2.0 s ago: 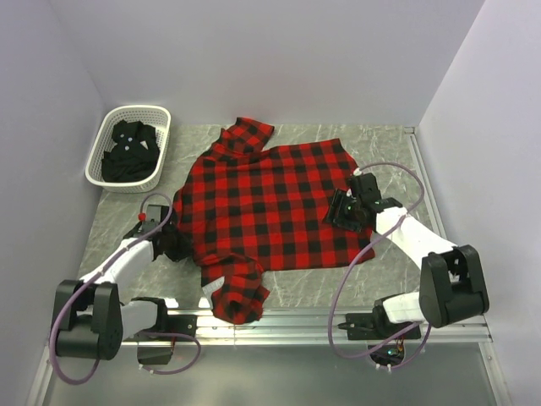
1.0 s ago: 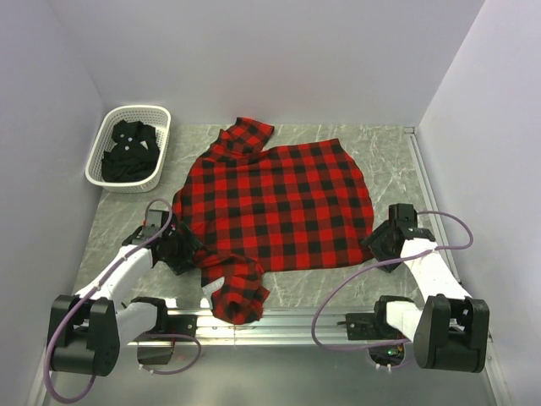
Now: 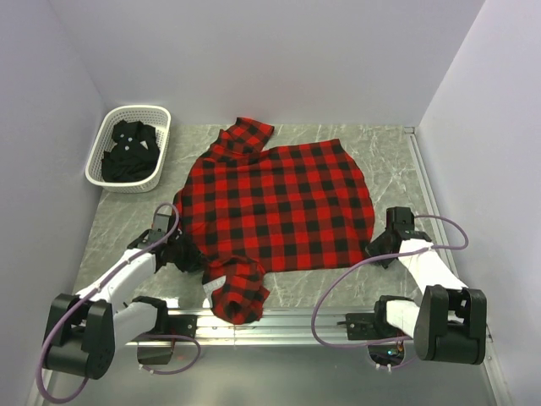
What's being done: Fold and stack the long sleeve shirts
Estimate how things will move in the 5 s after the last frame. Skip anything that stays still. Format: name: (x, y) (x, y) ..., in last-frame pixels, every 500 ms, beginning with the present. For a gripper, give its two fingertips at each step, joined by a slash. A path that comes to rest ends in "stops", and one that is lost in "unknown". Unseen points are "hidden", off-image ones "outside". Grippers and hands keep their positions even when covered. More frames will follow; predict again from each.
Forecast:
red and black plaid shirt: (267, 212) (266, 210) (266, 204) (265, 199) (261, 191) (258, 195) (259, 212) (257, 220) (257, 220) (258, 219) (268, 206)
robot's left gripper: (207, 264)/(210, 261) (203, 251)/(203, 251) (203, 236)/(203, 236) (200, 223)/(200, 223) (196, 197)/(196, 197) (183, 200)/(183, 200) (180, 236)/(180, 235) (144, 242)/(168, 223) (169, 217)/(191, 201) (188, 214)/(208, 199) (205, 184)/(222, 169)
robot's right gripper: (367, 259)/(367, 259) (373, 248)/(373, 248) (373, 231)/(373, 231) (371, 216)/(371, 216) (375, 172)/(375, 172) (373, 187)/(373, 187) (354, 253)/(354, 253) (347, 245)/(363, 254) (340, 226)/(351, 234) (336, 225)/(345, 235) (350, 200)/(359, 213)

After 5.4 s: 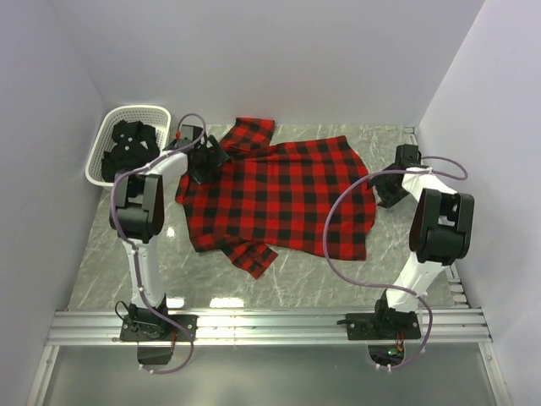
robot's left gripper: (214, 179)/(231, 163) (180, 199)/(200, 181) (184, 258)/(201, 240) (198, 253)/(206, 246) (203, 241)/(203, 241) (203, 235)/(203, 235) (202, 236)/(202, 236) (198, 235)/(198, 235) (198, 215)/(199, 214) (201, 204)/(203, 203) (189, 195)/(207, 182)
robot's right gripper: (368, 190)/(378, 203) (367, 201)/(384, 221) (358, 244)/(373, 260) (356, 245)/(370, 260) (356, 250)/(367, 261) (353, 250)/(365, 261) (359, 257)/(360, 258) (364, 248)/(364, 248) (366, 225)/(366, 225) (361, 218)/(361, 218) (357, 199)/(367, 206)

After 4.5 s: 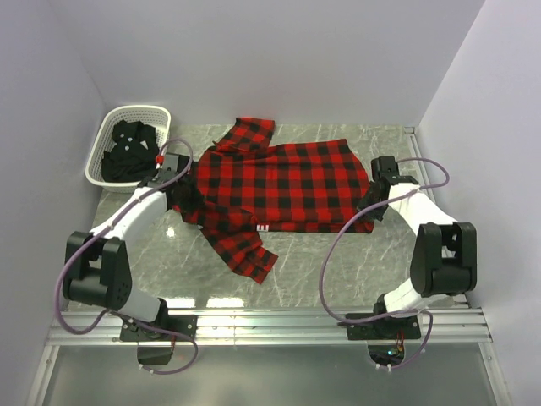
robot's left gripper: (201, 204)/(203, 203) (189, 195)/(207, 182) (172, 187)/(197, 173) (155, 192)/(182, 178) (147, 193)/(174, 178) (146, 193)/(172, 178) (157, 196)/(182, 181) (180, 234)/(198, 217) (187, 225)/(198, 210) (193, 224)/(193, 223) (196, 243)/(196, 242)
robot's right gripper: (361, 218)/(361, 218) (357, 199)/(367, 206) (319, 205)/(329, 207) (256, 262)/(267, 249) (253, 282)/(259, 268) (251, 253)/(251, 253) (258, 148)/(258, 148) (262, 123)/(262, 123) (253, 133)/(253, 133) (251, 143)/(251, 143) (251, 145)/(251, 145)

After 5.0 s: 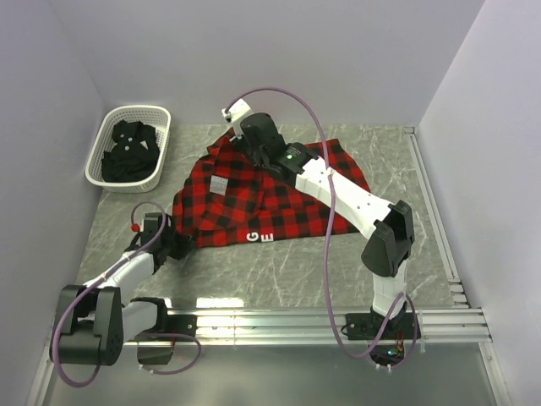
robot's left gripper: (196, 243)/(196, 242) (180, 224)/(194, 205) (211, 226)/(222, 216) (206, 230)/(214, 221) (201, 231)/(208, 221) (197, 232)/(204, 222) (193, 229)/(205, 212) (186, 211)/(206, 198) (191, 222)/(212, 211) stops
robot's right gripper: (251, 145)/(251, 145) (249, 143)/(249, 143) (244, 141)/(244, 141) (252, 156)/(252, 156) (290, 182)/(290, 182) (313, 227)/(314, 225) (314, 227)/(328, 217) (321, 225)/(338, 231) (314, 239)/(324, 250) (311, 235)/(318, 245) (317, 242)/(318, 243)

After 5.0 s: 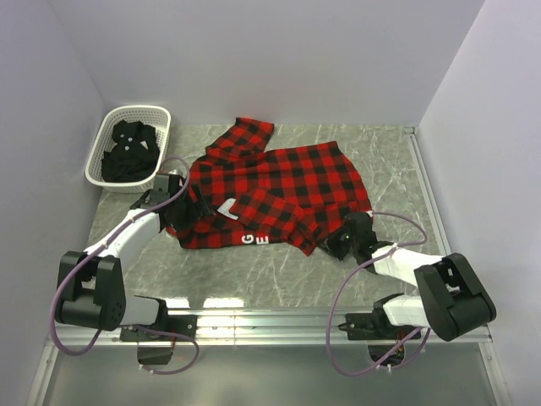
robot's left gripper: (193, 224)/(214, 213) (191, 224)/(211, 212) (190, 224)/(210, 212) (188, 224)/(208, 211) (192, 217)/(210, 206) (226, 205)/(232, 201) (218, 218)/(226, 213) (210, 238)/(218, 231) (199, 245)/(208, 236) (217, 201)/(238, 190) (227, 221)/(249, 216)
robot's right gripper: (317, 243)/(318, 243) (321, 235)/(321, 235) (324, 213)/(324, 213) (336, 213)/(336, 213) (320, 196)/(336, 202) (306, 204)/(317, 211) (325, 212)/(334, 221) (351, 215)/(358, 224) (365, 223)/(373, 235) (314, 191)/(328, 194) (314, 224)/(327, 225)

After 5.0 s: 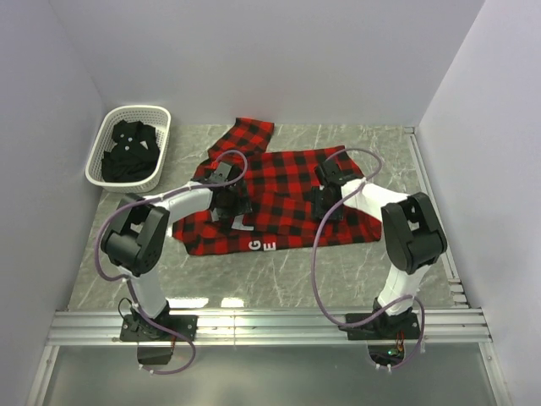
red and black plaid shirt: (273, 198) (271, 217) (269, 233) stops
robot's left gripper: (227, 220)/(249, 215) (212, 258)/(236, 252) (197, 200)/(221, 190) (194, 185)/(213, 178) (196, 189)/(213, 183) (200, 186)/(211, 183) (209, 183)/(210, 183) stops
robot's right gripper: (313, 222)/(327, 223) (309, 264)/(324, 262) (314, 216)/(329, 217) (345, 179)/(357, 184) (344, 182)/(356, 186) (345, 185)/(356, 189) (344, 175)/(356, 179) (341, 180)/(352, 183) (341, 182)/(353, 184) (344, 178)/(356, 180) (345, 179)/(355, 180)

